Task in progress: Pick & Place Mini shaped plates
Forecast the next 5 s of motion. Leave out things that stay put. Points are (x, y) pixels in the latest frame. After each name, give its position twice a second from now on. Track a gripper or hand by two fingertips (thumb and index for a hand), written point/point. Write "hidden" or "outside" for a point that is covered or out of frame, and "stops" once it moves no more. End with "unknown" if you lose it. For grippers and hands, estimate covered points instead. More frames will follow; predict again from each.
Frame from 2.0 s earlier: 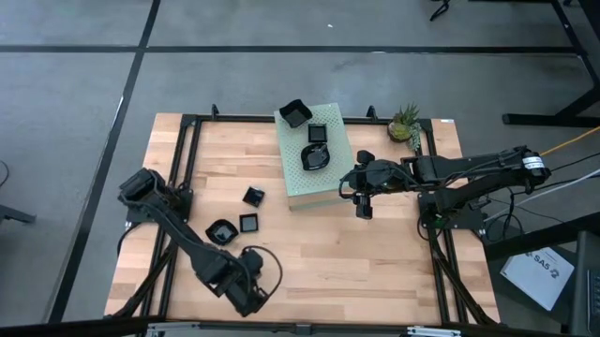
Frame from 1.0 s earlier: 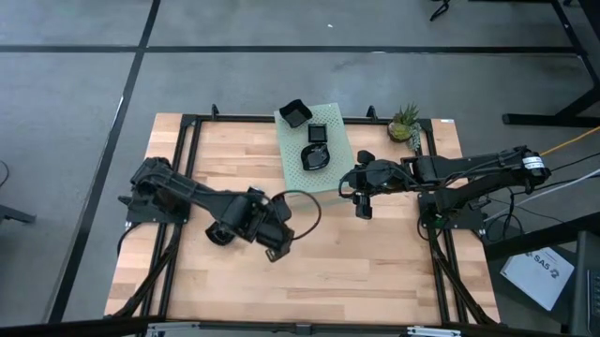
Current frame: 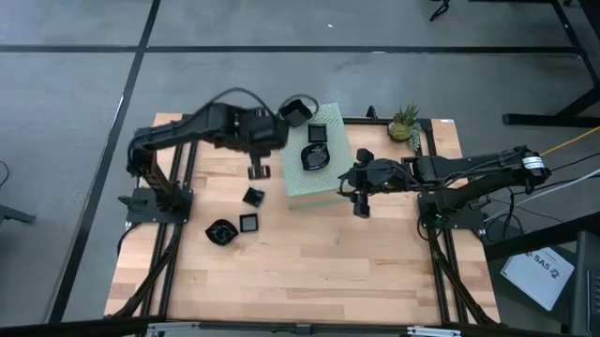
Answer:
black flared square bowl: hidden (284, 103) (292, 99) (297, 106) (297, 110) stops
human hand: outside outside (228, 335)/(236, 332) (238, 335)/(247, 328) (242, 335)/(252, 323) (242, 335)/(252, 323) (243, 335)/(252, 327) (245, 335)/(253, 327) (242, 335)/(250, 327) (243, 335)/(250, 325) (253, 335)/(259, 321)
robot's left gripper: (269, 147)/(269, 147) (270, 113)/(270, 113) (278, 107)/(278, 107) (285, 116)/(285, 116) (286, 115)/(286, 115) (286, 112)/(284, 115) (287, 118)/(287, 118) (285, 119)/(285, 119) (286, 121)/(286, 121) (285, 116)/(284, 118) (291, 115)/(288, 121)
robot's right gripper: (337, 193)/(338, 179) (336, 186)/(339, 172) (337, 179)/(341, 165) (337, 178)/(342, 164) stops

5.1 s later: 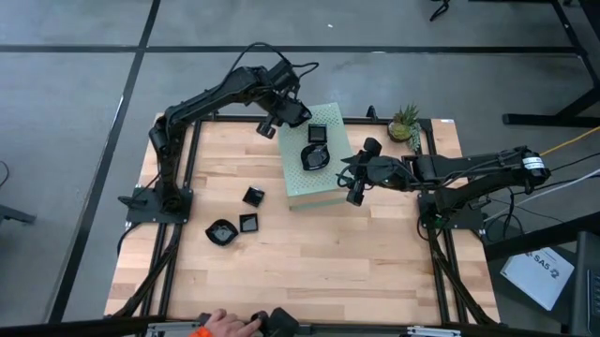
robot's left gripper: (292, 116)/(289, 122) (291, 117)/(289, 121) (291, 120)/(291, 120) (289, 121)/(289, 121) (292, 118)/(290, 120) (290, 117)/(288, 120) (288, 118)/(287, 120) (278, 149)/(278, 151) (281, 189)/(282, 190) (289, 212)/(289, 213) (264, 224)/(264, 224)
robot's right gripper: (336, 174)/(341, 160) (336, 174)/(341, 160) (336, 174)/(341, 160) (336, 174)/(341, 160) (336, 174)/(341, 160) (336, 174)/(341, 160) (335, 173)/(340, 160) (331, 172)/(336, 158) (331, 195)/(331, 181) (332, 208)/(331, 193) (334, 213)/(332, 199)

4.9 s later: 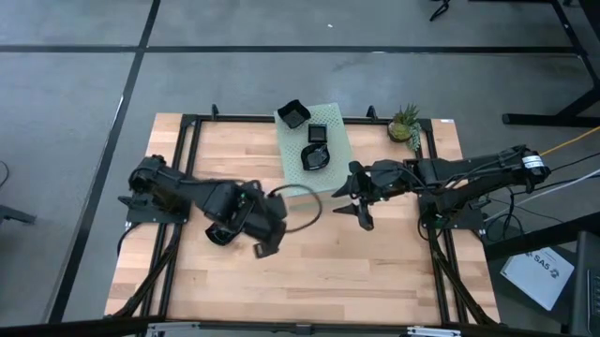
robot's left gripper: (272, 220)/(273, 221) (242, 241)/(243, 243) (228, 237)/(236, 246) (224, 239)/(232, 246) (233, 236)/(241, 243) (228, 236)/(235, 242) (227, 238)/(230, 241) (229, 241)/(229, 241) (236, 234)/(236, 234) (244, 224)/(244, 224) (272, 193)/(272, 193)

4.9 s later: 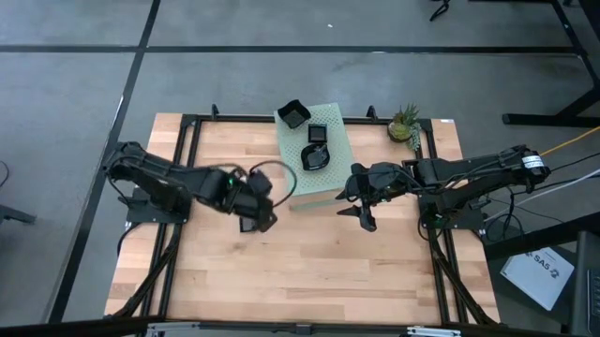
black leaf-shaped dish: hidden (287, 166) (299, 160) (311, 155) stops
robot's left gripper: (265, 199)/(265, 199) (292, 176)/(292, 176) (301, 164)/(301, 164) (312, 162)/(312, 162) (318, 160)/(318, 160) (319, 161)/(319, 161) (308, 164)/(308, 166) (310, 160)/(308, 167) (321, 161)/(320, 167) (318, 171)/(317, 175) (301, 197)/(300, 200)
robot's right gripper: (337, 213)/(336, 199) (338, 213)/(337, 200) (335, 206)/(336, 192) (333, 197)/(336, 185) (333, 193)/(337, 180) stops

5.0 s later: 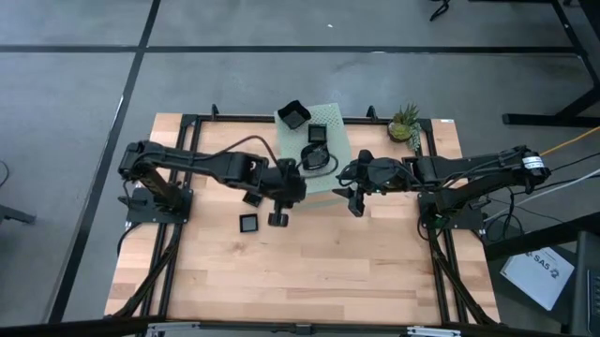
robot's left gripper: (301, 197)/(300, 200) (281, 224)/(281, 228) (268, 224)/(269, 232) (268, 227)/(269, 237) (261, 231)/(262, 239) (260, 234)/(260, 242) (251, 228)/(252, 235) (250, 228)/(251, 236) (252, 232)/(252, 233) (256, 235)/(256, 235) (264, 232)/(265, 232)
robot's right gripper: (333, 190)/(336, 177) (333, 196)/(335, 182) (334, 200)/(335, 187) (337, 204)/(338, 191) (337, 204)/(338, 191) (334, 206)/(336, 193) (326, 216)/(327, 203) stops

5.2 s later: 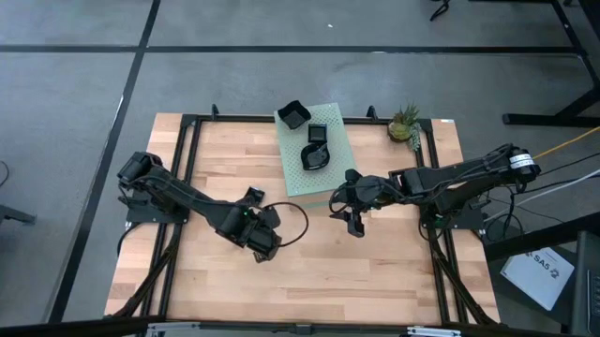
robot's left gripper: (266, 228)/(266, 228) (284, 205)/(284, 206) (294, 164)/(294, 164) (307, 148)/(307, 148) (323, 136)/(323, 136) (323, 139)/(323, 139) (320, 132)/(321, 136) (320, 137)/(321, 142) (293, 167)/(293, 172) (277, 188)/(277, 193) (252, 190)/(252, 195)
robot's right gripper: (330, 216)/(330, 202) (330, 216)/(330, 202) (326, 209)/(327, 195) (323, 194)/(327, 180) (326, 180)/(332, 167) stops

